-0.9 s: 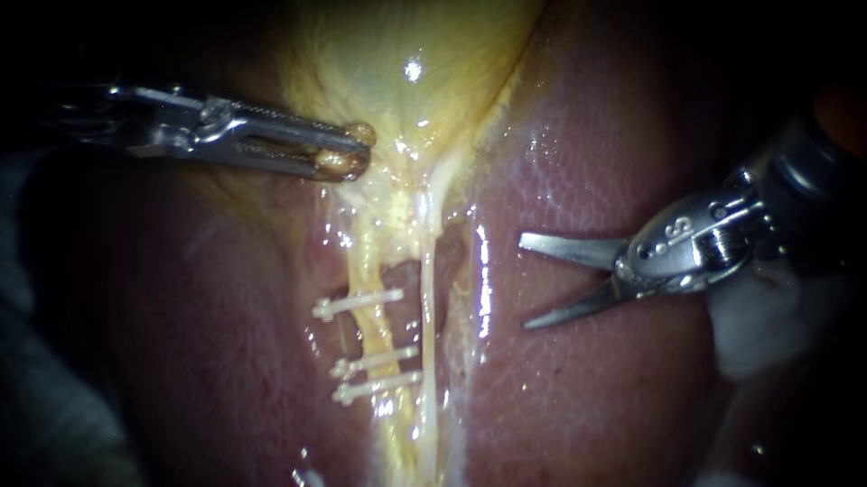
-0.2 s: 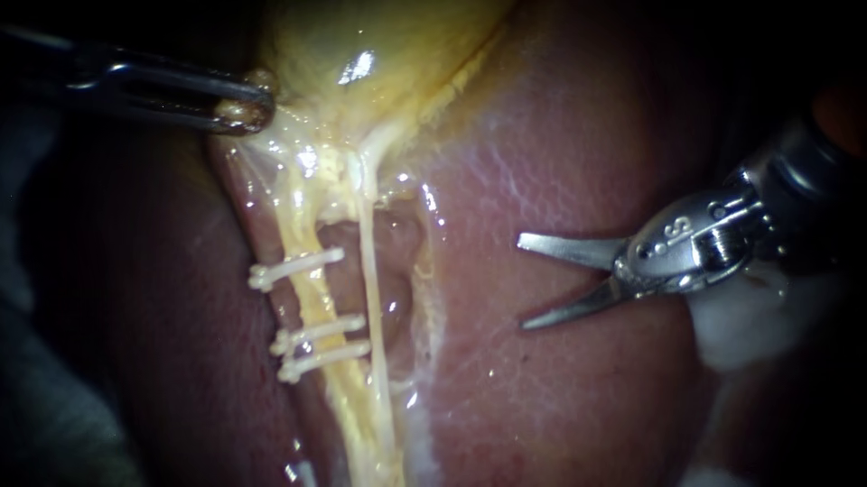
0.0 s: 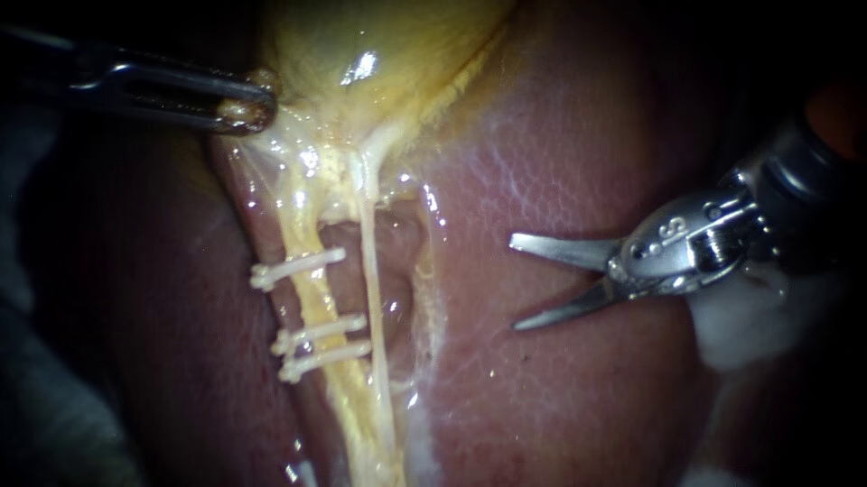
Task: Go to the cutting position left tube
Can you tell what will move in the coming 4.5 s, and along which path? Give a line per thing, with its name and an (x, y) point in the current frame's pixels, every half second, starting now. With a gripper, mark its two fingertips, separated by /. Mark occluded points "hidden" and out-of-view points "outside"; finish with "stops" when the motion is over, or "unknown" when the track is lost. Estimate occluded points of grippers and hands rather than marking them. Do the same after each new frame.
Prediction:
yellowish tube with clips: (329, 331) (329, 331) (329, 331) (329, 331) (329, 331) (327, 333) (323, 335) (320, 337) (315, 340) (340, 352)
right gripper: (511, 241)/(513, 327) (416, 269)/(417, 354) (370, 279)/(368, 356) (362, 274)/(357, 342) (342, 274)/(328, 338) (283, 287)/(284, 349) (240, 297)/(255, 358) (219, 300)/(238, 361) (202, 313)/(227, 373) (200, 332)/(205, 347)

